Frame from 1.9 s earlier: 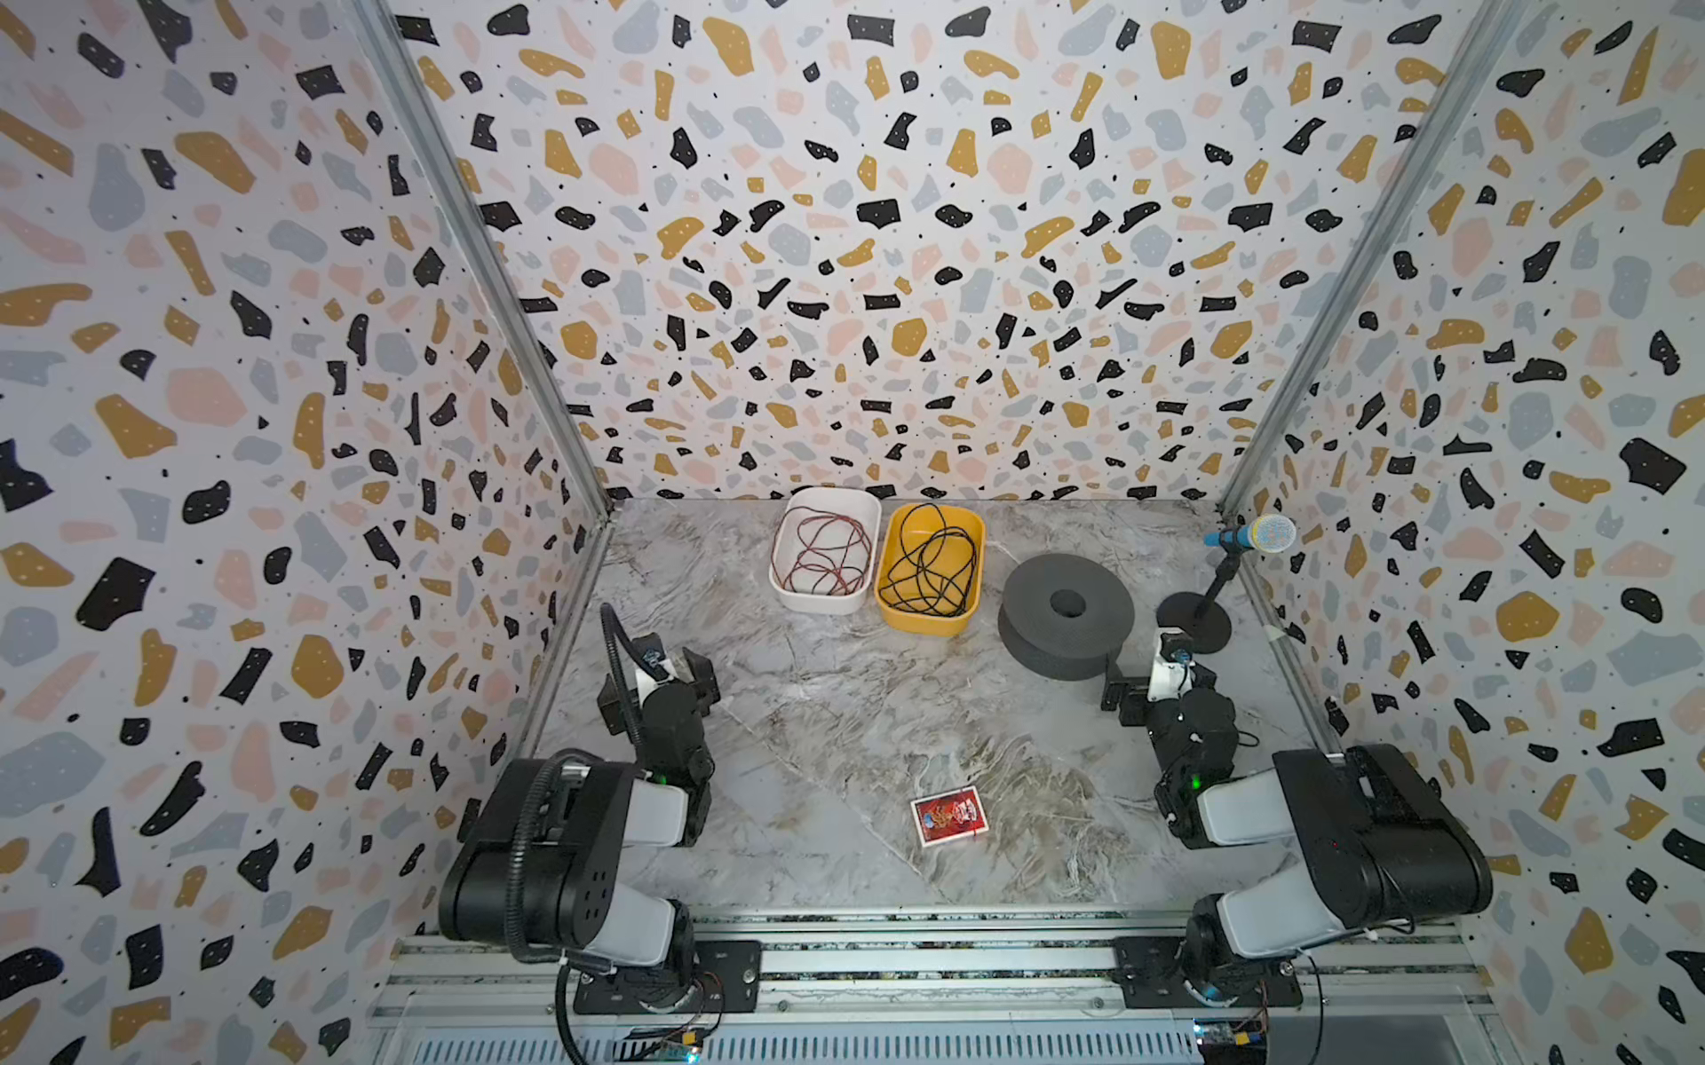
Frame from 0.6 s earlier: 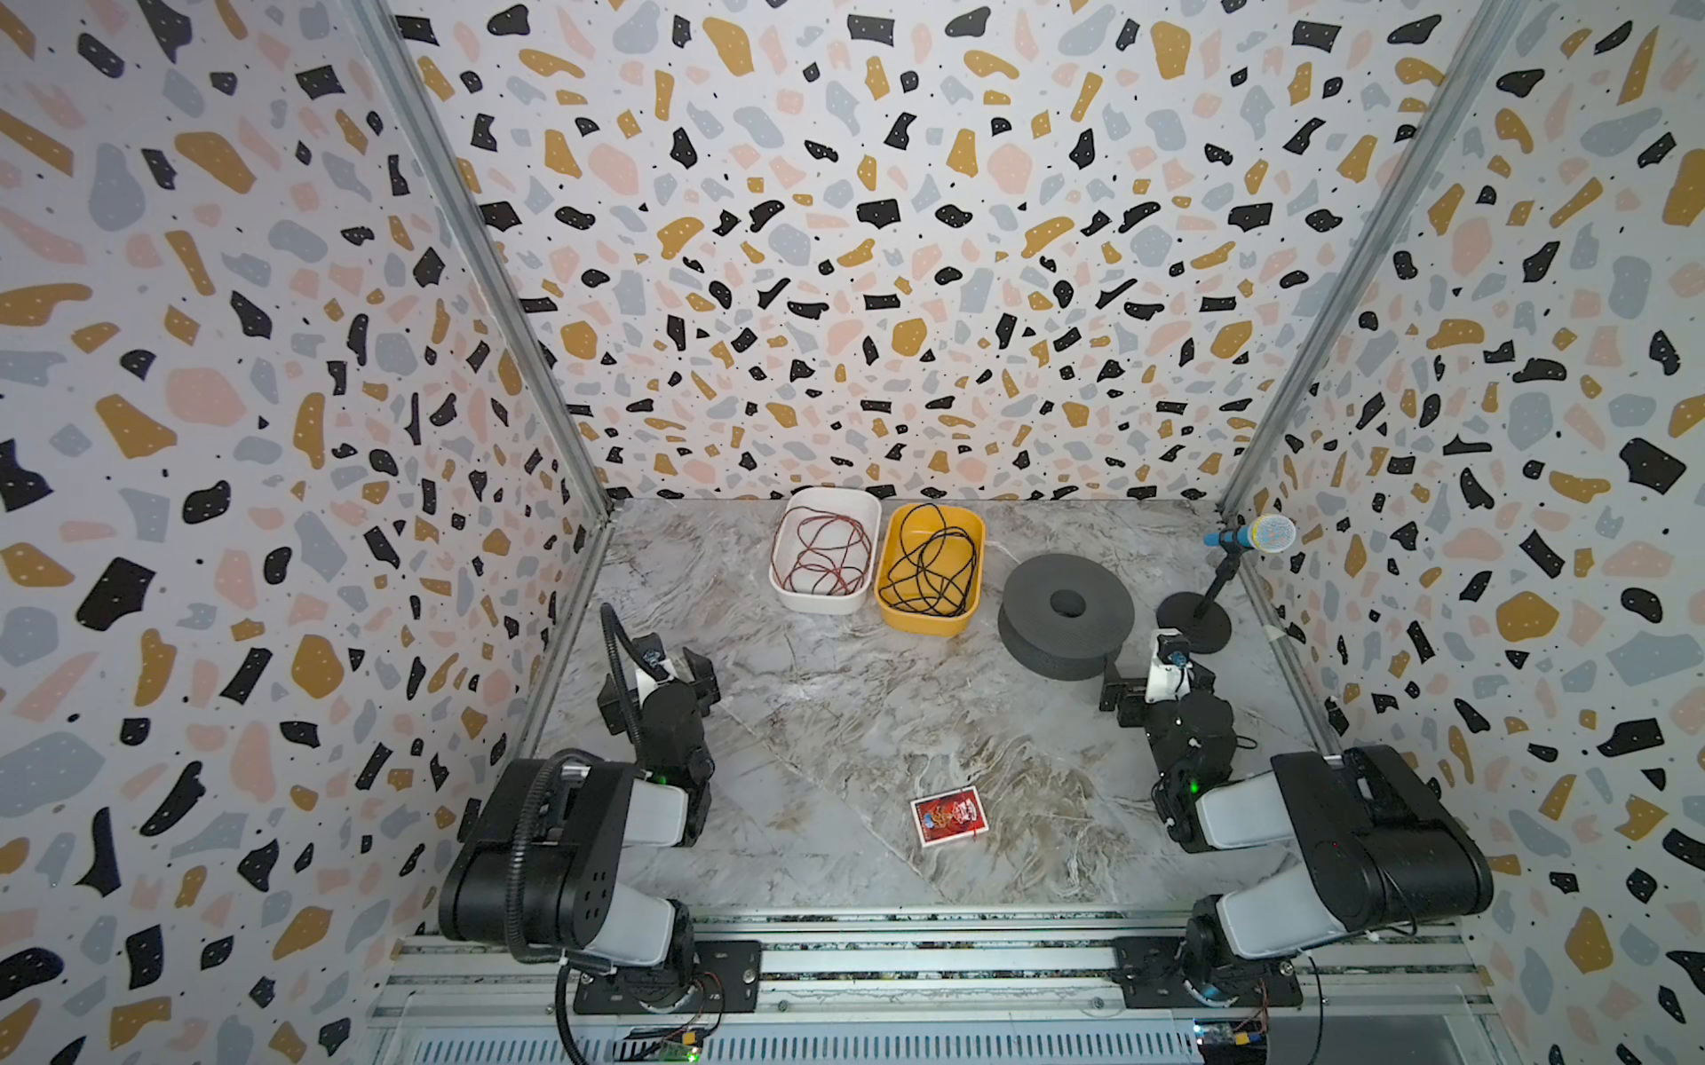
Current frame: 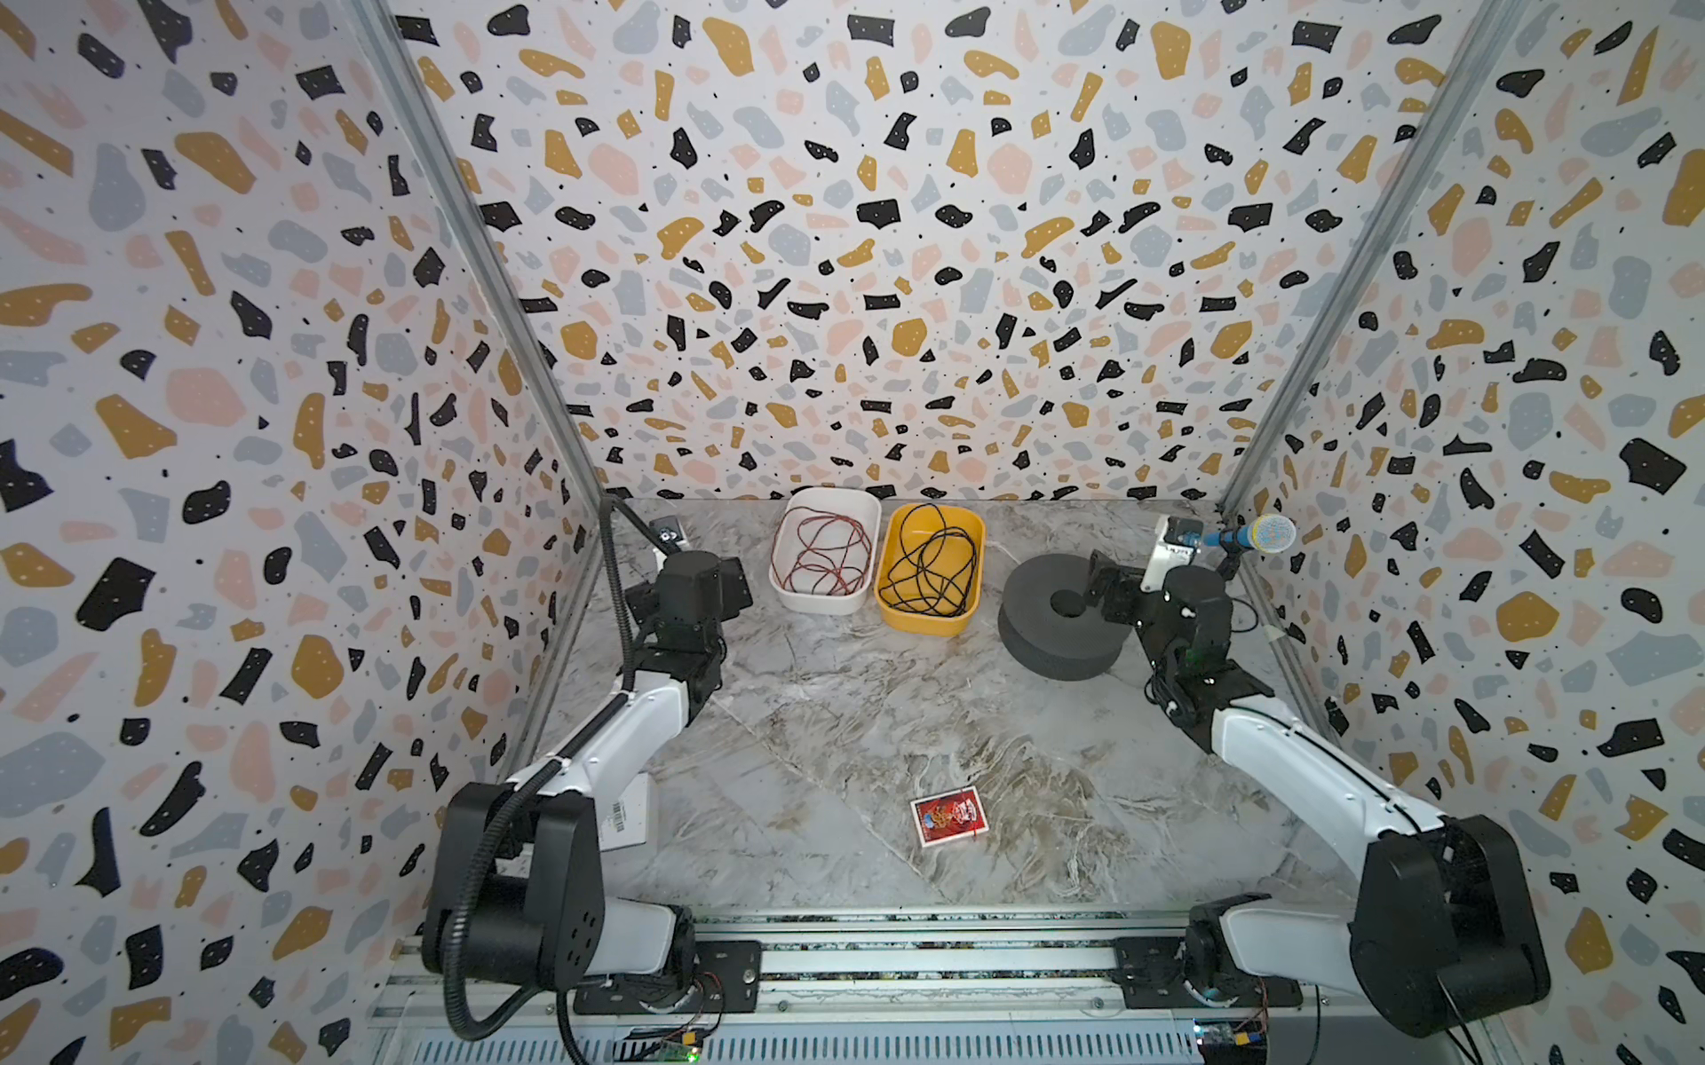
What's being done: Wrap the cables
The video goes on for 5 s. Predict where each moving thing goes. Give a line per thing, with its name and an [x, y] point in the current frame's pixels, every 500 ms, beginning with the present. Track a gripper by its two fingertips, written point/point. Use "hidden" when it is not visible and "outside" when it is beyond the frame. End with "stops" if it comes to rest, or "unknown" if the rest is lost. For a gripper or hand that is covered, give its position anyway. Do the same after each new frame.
black cable: [930, 567] [930, 567] [930, 567] [930, 567] [930, 567] [933, 570] [937, 574] [936, 577] [929, 570] [923, 563] [907, 613]
robot's left gripper: [649, 580]/[716, 559] [723, 607]/[786, 595] [734, 622]/[797, 615] [738, 624]/[800, 616] [738, 624]/[800, 616] [738, 625]/[800, 617] [735, 626]/[797, 618] [734, 624]/[796, 616] [734, 624]/[796, 615] [735, 622]/[797, 612] [731, 636]/[792, 625]
robot's right gripper: [1092, 555]/[1160, 566] [981, 558]/[1036, 561] [899, 602]/[941, 579] [888, 599]/[915, 577] [882, 595]/[914, 573] [900, 604]/[945, 580] [907, 592]/[928, 582] [914, 592]/[915, 592] [917, 542]/[918, 542] [920, 526]/[922, 525] [906, 541]/[907, 540]

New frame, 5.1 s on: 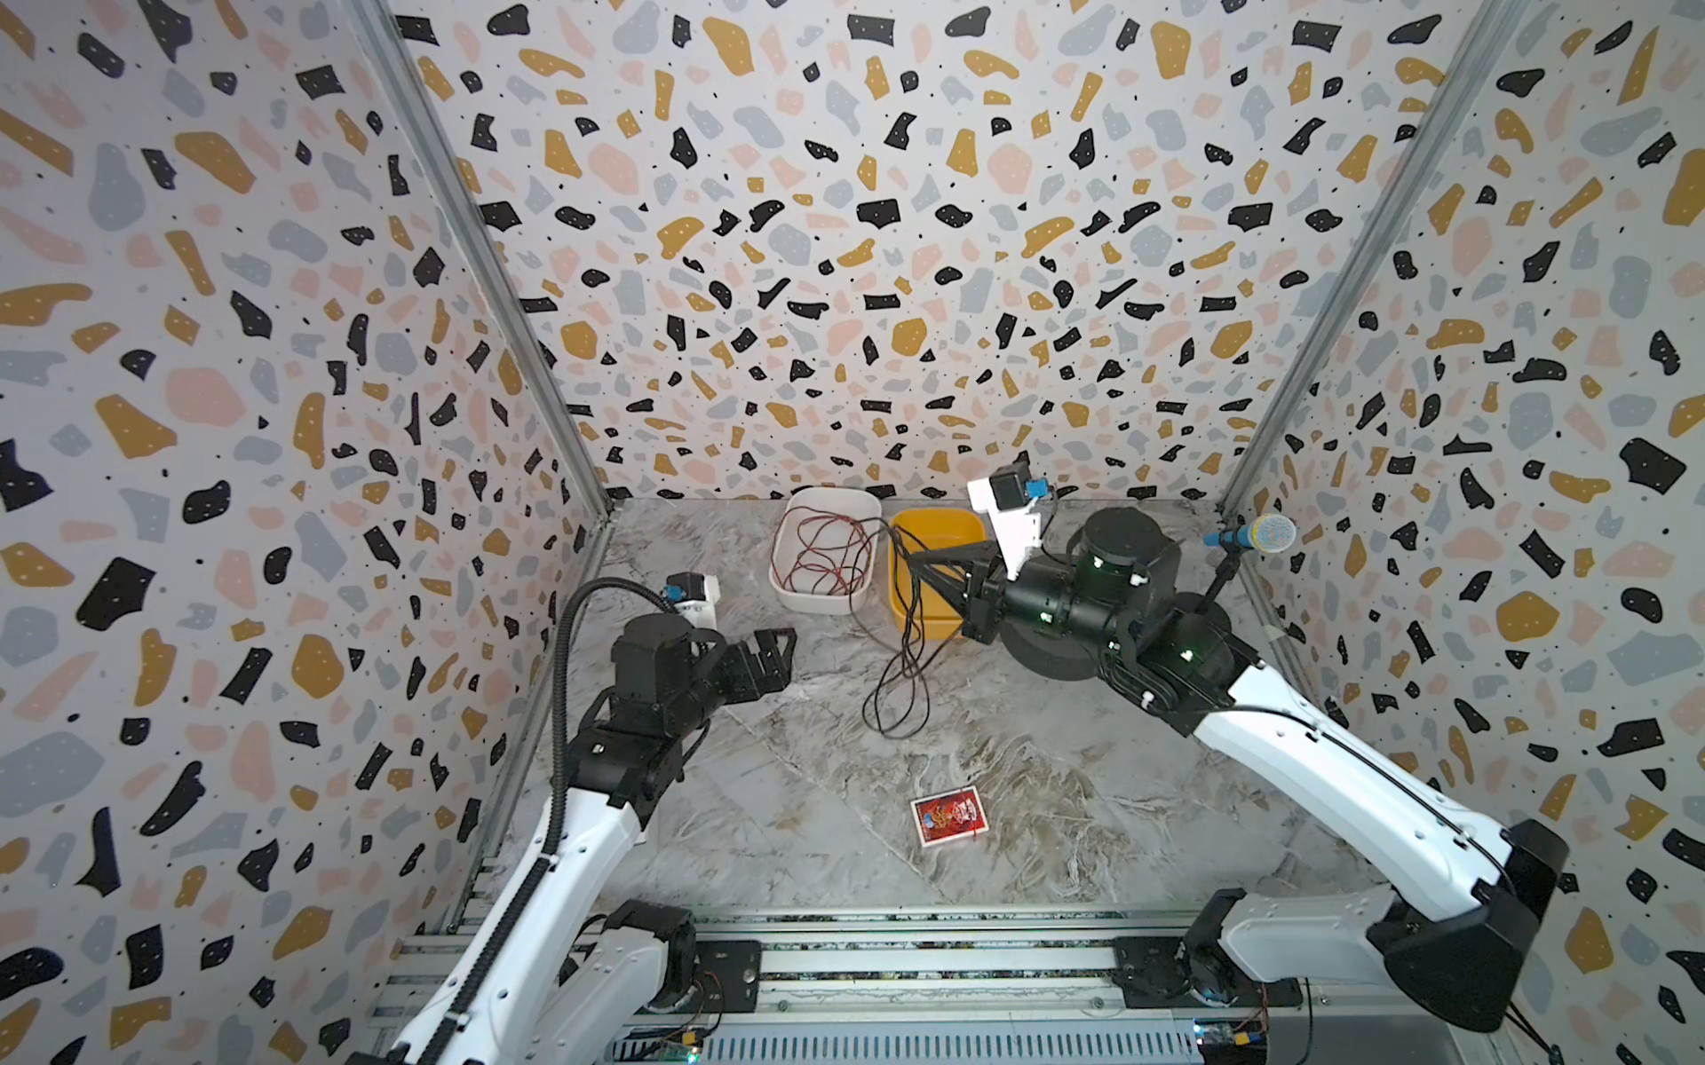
black cable: [903, 626] [909, 698] [925, 727] [938, 730] [941, 731] [943, 732] [939, 728] [953, 717] [978, 700] stops
robot's left gripper: [732, 643]/[793, 632] [741, 664]/[800, 652] [767, 712]/[818, 698] [809, 740]/[845, 731] [846, 757]/[871, 752] [858, 732]/[859, 732] [838, 685]/[838, 685] [777, 653]/[777, 653] [704, 628]/[704, 628] [730, 645]/[730, 645] [758, 656]/[758, 656]
robot's right gripper: [911, 559]/[912, 558] [937, 664]/[938, 663] [1008, 709]/[1057, 705] [1034, 712]/[1093, 711] [1032, 718]/[1088, 715] [1028, 704]/[1069, 698] [1037, 715]/[1038, 715] [1070, 682]/[1072, 682] [1156, 667]/[1159, 667] [1067, 672]/[1129, 677] [1013, 691]/[1058, 688]

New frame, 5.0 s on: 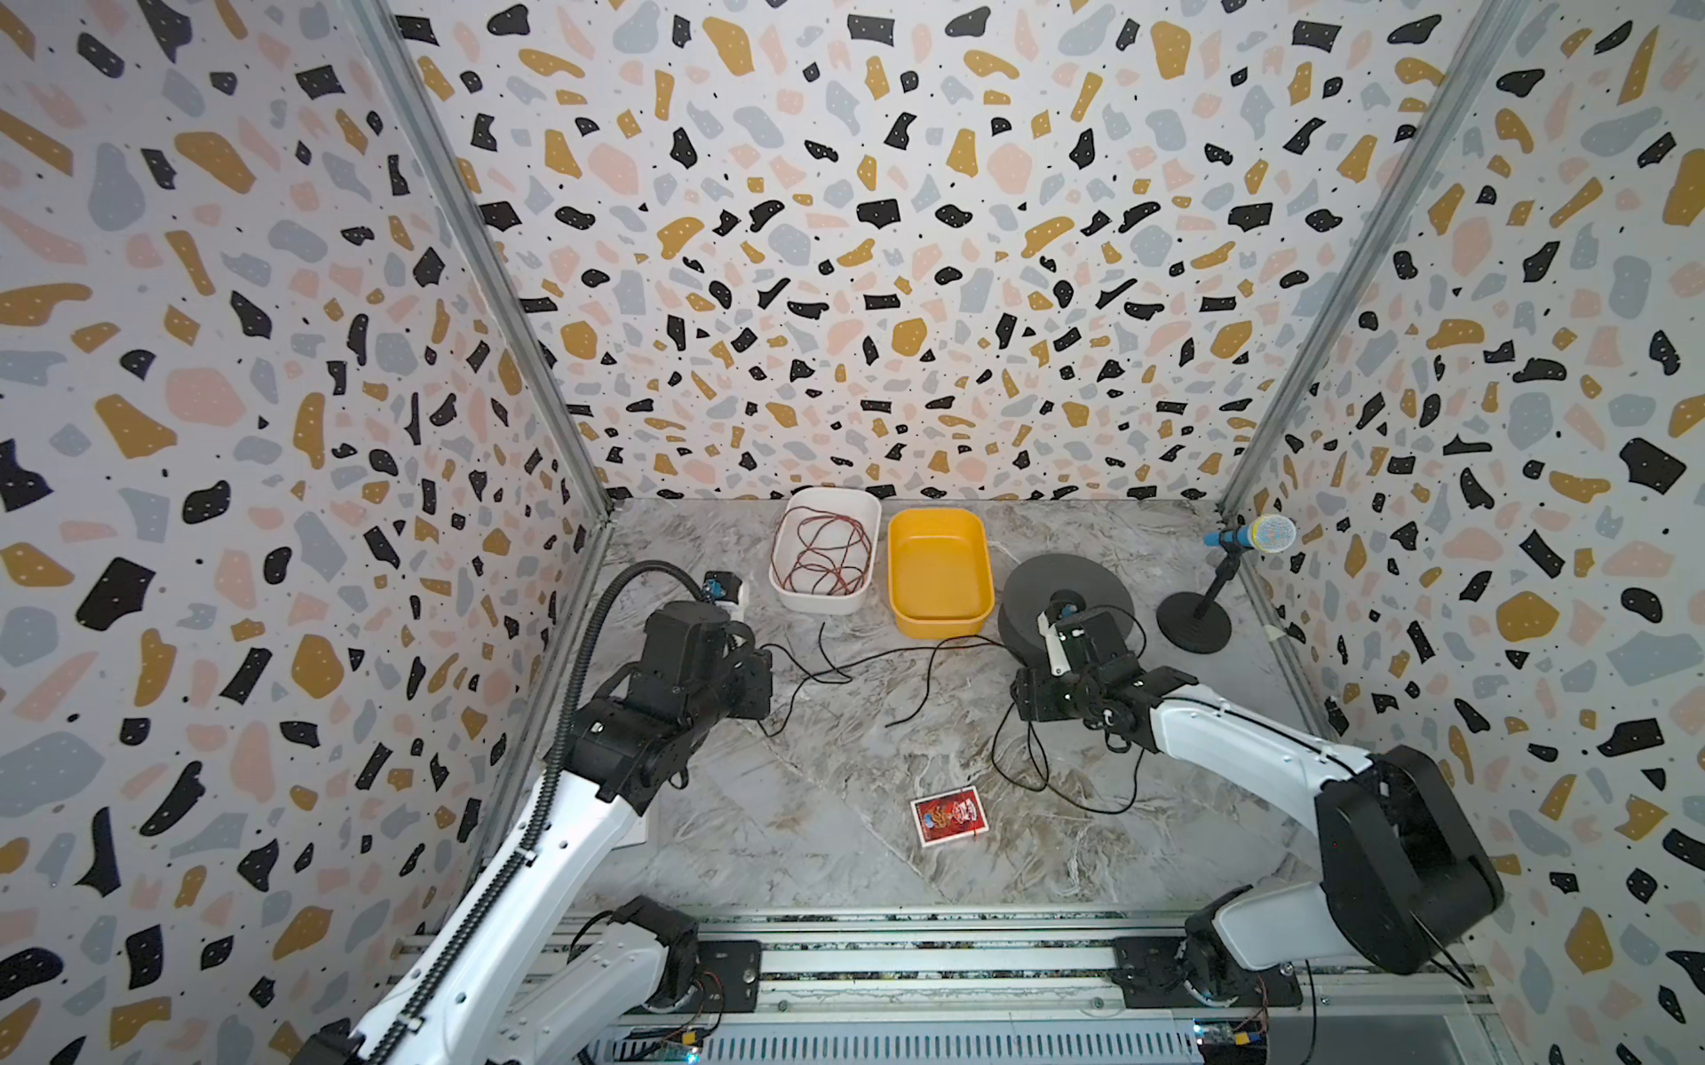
black cable: [978, 700] [980, 700] [988, 714] [1005, 728] [1007, 730] [1007, 730] [1007, 728] [1010, 727] [1009, 730] [997, 737] [989, 742]
robot's left gripper: [758, 656]/[758, 656] [761, 659]/[761, 659] [774, 672]/[774, 672] [804, 678]/[804, 678] [818, 681]/[818, 681] [818, 680]/[819, 681] [765, 686]/[820, 691] [782, 657]/[830, 668] [839, 658]/[862, 663] [861, 674]/[878, 678] [876, 696]/[878, 696]
robot's right gripper: [1013, 691]/[1058, 688] [1011, 696]/[1034, 695] [1052, 721]/[1055, 721] [1013, 698]/[1067, 695] [921, 739]/[961, 706] [897, 730]/[921, 709] [928, 680]/[930, 678] [963, 649]/[965, 648] [959, 641]/[961, 639] [897, 661]/[899, 659] [875, 664]/[876, 662]

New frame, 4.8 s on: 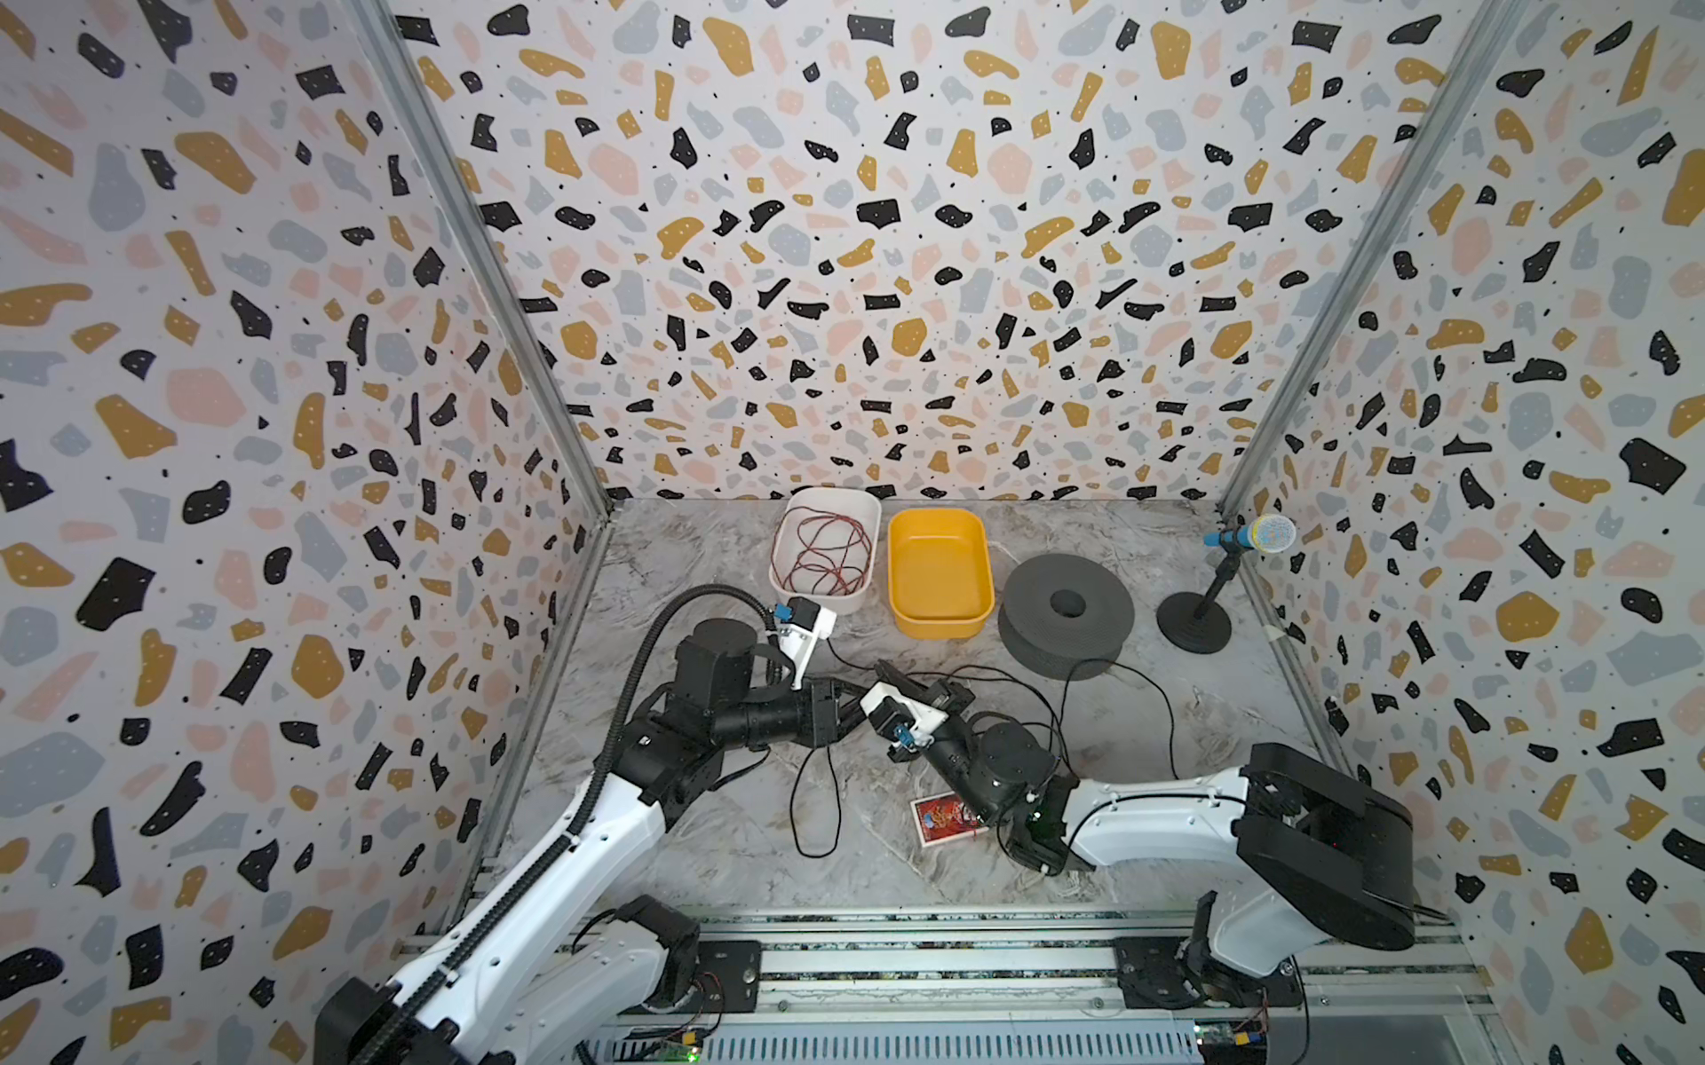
black cable: [991, 740] [985, 746] [979, 748] [978, 750] [984, 751] [1010, 748] [1028, 760] stops
robot's left gripper: [871, 695]/[882, 697] [862, 698]/[862, 698] [823, 700]/[823, 700] [817, 704]/[817, 704] [817, 700]/[817, 700] [806, 680]/[806, 680] [805, 692]/[805, 692] [809, 705]/[809, 705] stops
robot's right gripper: [878, 664]/[879, 661] [871, 697]/[908, 656] [961, 672]/[1012, 646] [1025, 712]/[1070, 709] [1048, 718]/[1054, 718] [1128, 708]/[1131, 709] [1141, 741]/[1170, 756] [1094, 682]/[1144, 707] [1080, 645]/[1103, 671] [1074, 628]/[1081, 645] [1083, 614]/[1083, 615]

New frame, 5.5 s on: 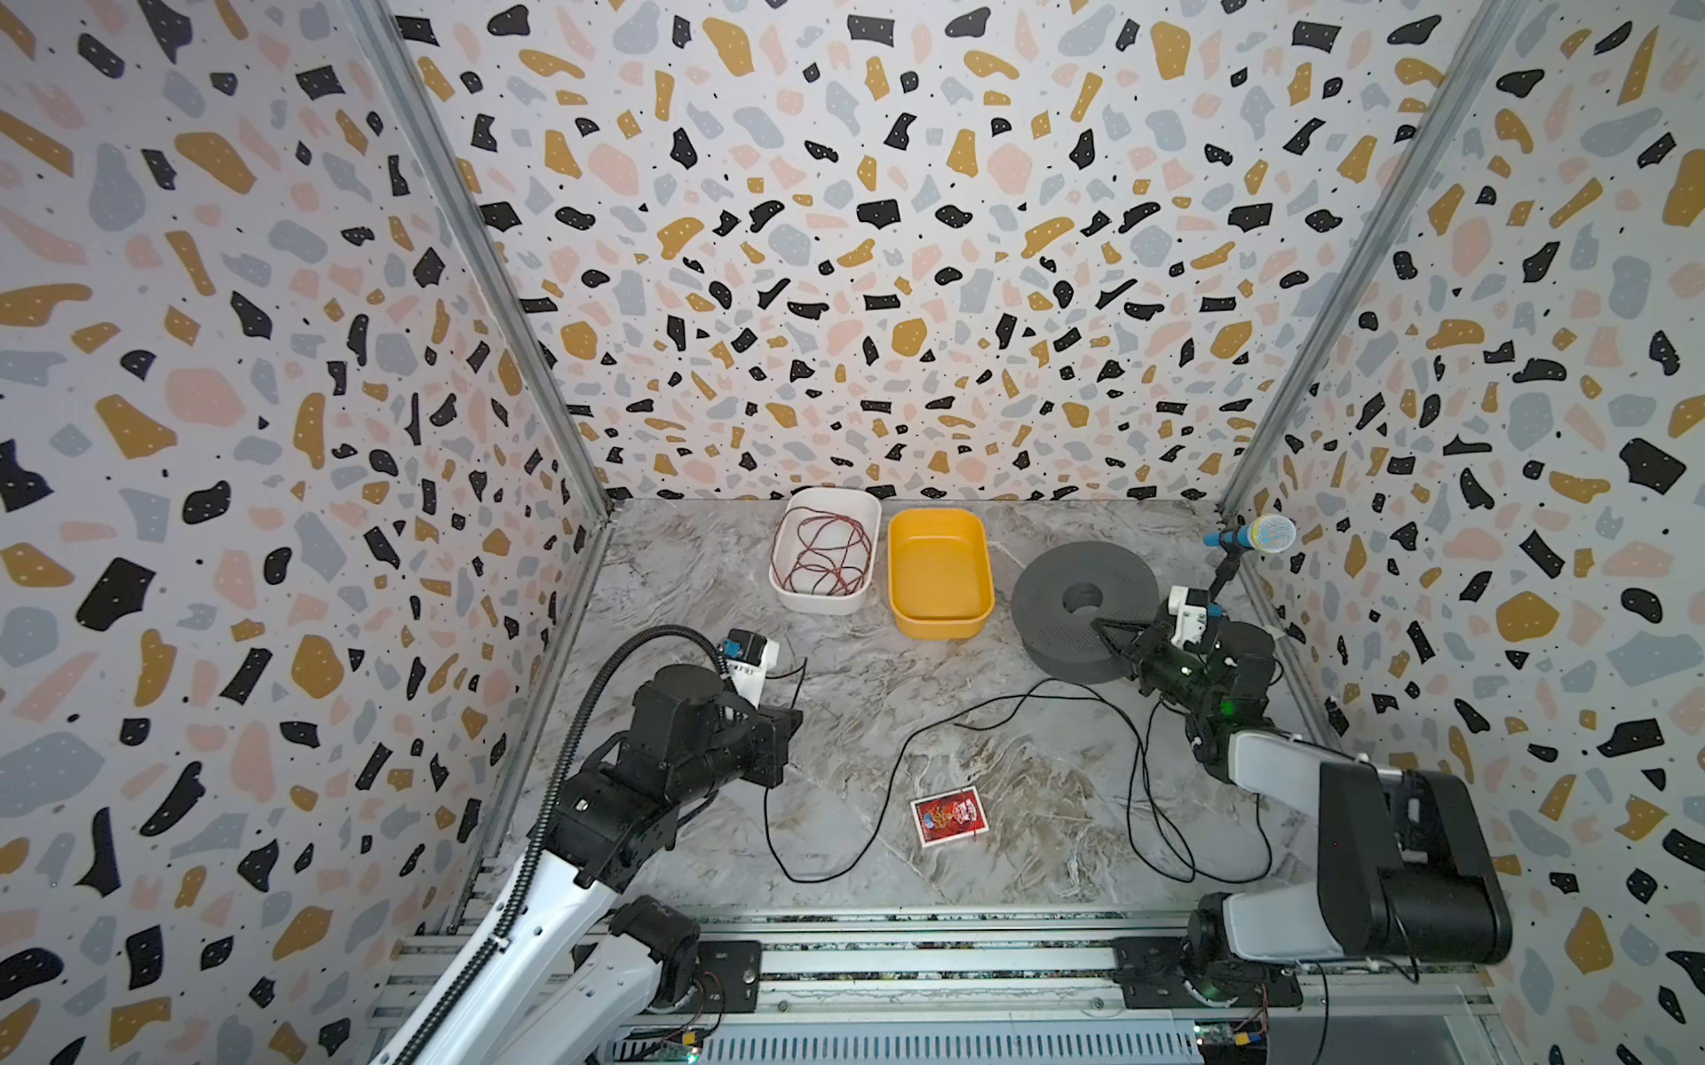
dark gray spool: [1084, 612] [1004, 666] [887, 708] [847, 697] [834, 694] [836, 690] [836, 690] [836, 690] [836, 690] [846, 674] [855, 660]
robot's left gripper: [803, 714]/[803, 714] [815, 713]/[815, 713] [816, 712]/[816, 712] [821, 719]/[821, 719] [825, 711]/[825, 711] [830, 695]/[830, 695] [823, 663]/[823, 663] [822, 662]/[822, 662] [814, 671]/[814, 671] [794, 684]/[794, 684] [778, 667]/[778, 667]
robot's right gripper: [1093, 622]/[1094, 624] [1019, 680]/[1020, 681] [903, 717]/[904, 718] [849, 698]/[850, 699] [849, 703]/[854, 709] [860, 694]/[882, 707] [889, 719]/[926, 705] [896, 718]/[931, 707] [871, 684]/[886, 689] [867, 665]/[868, 665] [856, 671]/[859, 670]

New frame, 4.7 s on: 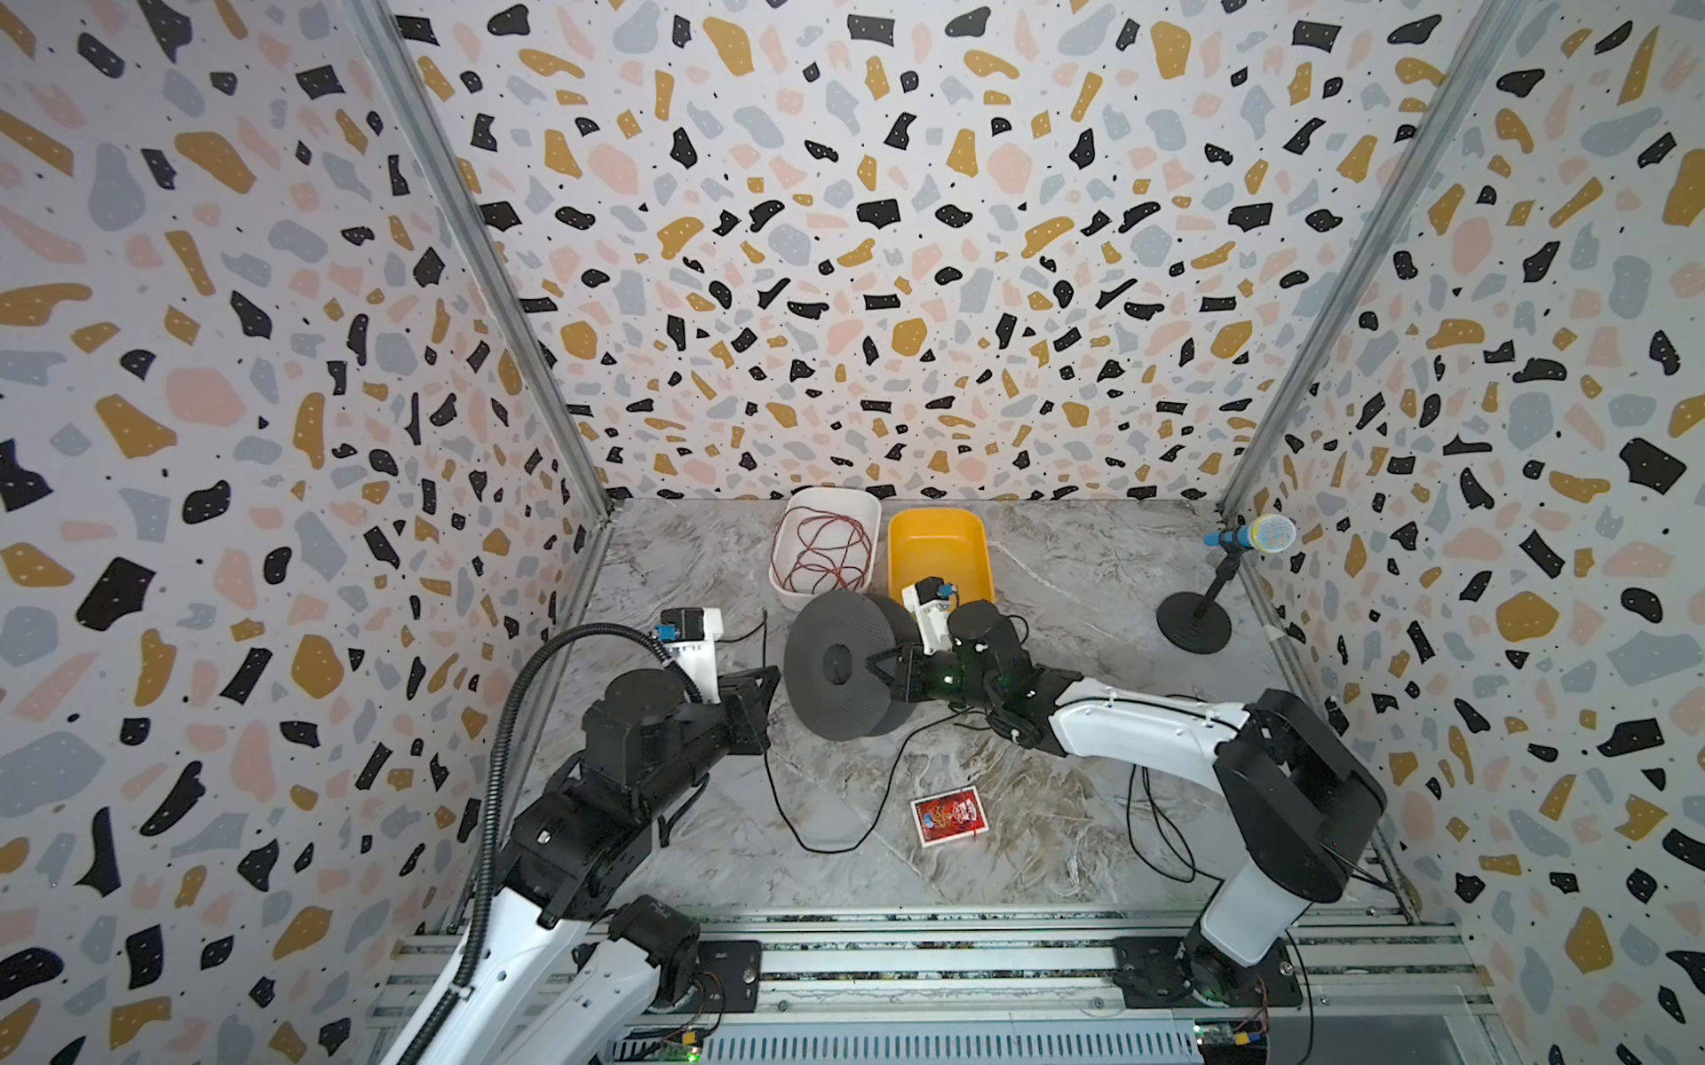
black cable: [1031, 753] [1032, 753] [1033, 753] [1039, 749] [1041, 744] [1047, 740] [1071, 735] [1090, 738] stops
robot's left gripper: [780, 671]/[780, 671] [779, 670]/[779, 670] [788, 668]/[788, 668] [807, 652]/[807, 652] [799, 633]/[799, 633] [795, 627]/[795, 627] [788, 635]/[834, 623] [810, 638]/[841, 630] [827, 643]/[851, 636] [834, 634]/[839, 634] [825, 653]/[828, 653]
robot's right gripper: [867, 663]/[869, 663] [850, 675]/[853, 674] [843, 697]/[874, 684] [841, 697]/[899, 660] [806, 763]/[853, 711] [818, 710]/[822, 707] [905, 649]/[907, 648] [997, 634]/[999, 633] [1023, 660]/[1025, 660] stops

